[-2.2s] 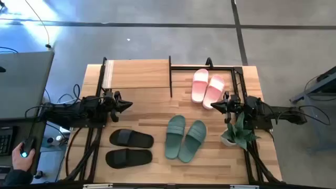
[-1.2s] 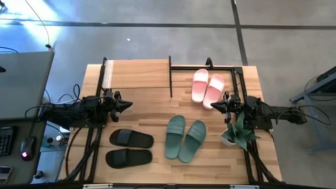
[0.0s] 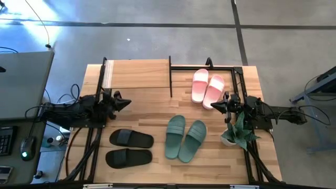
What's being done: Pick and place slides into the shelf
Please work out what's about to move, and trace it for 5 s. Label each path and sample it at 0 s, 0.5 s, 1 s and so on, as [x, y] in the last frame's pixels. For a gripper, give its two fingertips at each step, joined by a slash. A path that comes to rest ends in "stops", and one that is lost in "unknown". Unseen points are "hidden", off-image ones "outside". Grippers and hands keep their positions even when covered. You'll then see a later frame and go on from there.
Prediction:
robot's left gripper: [131, 102]/[131, 102] [128, 98]/[128, 98] [107, 89]/[107, 89] [117, 86]/[117, 86] [144, 94]/[144, 94] [149, 98]/[149, 98] stops
robot's right gripper: [211, 104]/[211, 104] [216, 94]/[216, 94] [230, 89]/[230, 89] [233, 87]/[233, 87] [234, 80]/[234, 80] [226, 78]/[228, 76] [222, 80]/[225, 76] [216, 86]/[219, 83] [217, 90]/[219, 87] [215, 90]/[218, 86] [215, 88]/[218, 84]

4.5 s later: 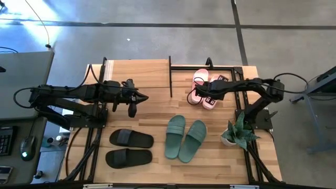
pink slide sandal: [214, 92] [215, 93] [216, 93] [217, 93] [213, 84] [198, 57] [173, 56] [157, 65] [155, 69] [156, 70] [156, 72]
robot's left gripper: [149, 98]/[149, 98] [149, 98]/[149, 98] [149, 98]/[149, 98] [149, 98]/[149, 98] [149, 98]/[149, 98] [149, 97]/[149, 97] [146, 95]/[146, 95] [143, 93]/[143, 94] stops
robot's right gripper: [215, 90]/[218, 86] [215, 88]/[218, 84] [218, 86]/[219, 84] [224, 88]/[224, 88] [218, 78]/[218, 78] [204, 46]/[204, 46] [175, 44]/[175, 44] [158, 58]/[158, 58] [157, 61]/[157, 61] [155, 64]/[155, 62] [154, 67]/[155, 64]

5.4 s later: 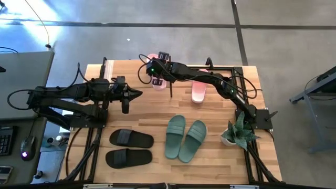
pink slide sandal: [200, 86] [200, 86] [200, 86] [200, 86] [200, 86] [200, 86] [200, 86] [200, 85] [200, 84] [200, 84] [195, 72]
robot's right gripper: [155, 68]/[156, 63] [157, 76]/[158, 70] [179, 77]/[179, 70] [205, 75]/[207, 67] [201, 90]/[203, 84] [201, 89]/[203, 84] [200, 85]/[202, 80] [201, 82]/[203, 77] [201, 79]/[203, 75] [203, 77]/[203, 77] [198, 68]/[198, 68]

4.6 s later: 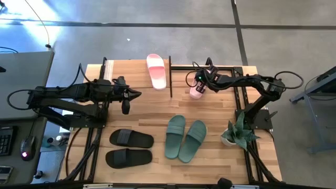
pink slide sandal: [201, 83] [193, 69] [186, 55] [164, 53] [146, 66] [141, 70] stops
robot's right gripper: [202, 76]/[202, 76] [198, 65]/[198, 65] [191, 44]/[191, 44] [167, 40]/[167, 40] [145, 56]/[145, 56] [143, 60]/[143, 60] [142, 62]/[142, 62] [142, 62]/[142, 62] [142, 63]/[143, 61] [141, 64]/[142, 62] [141, 66]/[142, 62]

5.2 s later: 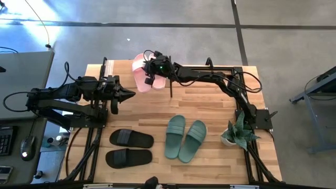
robot's left gripper: [136, 94]/[136, 94] [136, 94]/[136, 94] [136, 92]/[136, 93] [138, 81]/[138, 81] [139, 71]/[140, 73] [138, 63]/[141, 69] [138, 64]/[140, 69] [140, 66]/[140, 67] [137, 64]/[137, 64] [140, 62]/[140, 62] [142, 63]/[142, 63]
robot's right gripper: [142, 67]/[144, 62] [143, 68]/[145, 64] [147, 73]/[148, 68] [162, 76]/[163, 70] [183, 71]/[183, 68] [194, 70]/[194, 66] stops

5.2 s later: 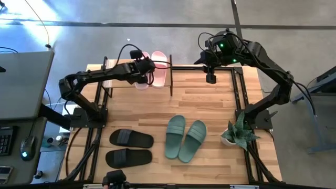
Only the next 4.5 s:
robot's left gripper: [142, 62]/[142, 62] [143, 62]/[143, 62] [143, 62]/[143, 62] [143, 60]/[144, 64] [141, 58]/[142, 64] [138, 58]/[141, 63] [141, 66]/[144, 71] [149, 89]/[149, 93] [143, 120]/[143, 125] [130, 128]/[133, 132]
robot's right gripper: [194, 69]/[194, 65] [194, 69]/[194, 65] [194, 69]/[194, 65] [194, 69]/[194, 65] [194, 69]/[194, 65] [194, 69]/[194, 65] [196, 72]/[196, 68] [197, 76]/[196, 72] [198, 75]/[199, 71] [200, 74]/[201, 70]

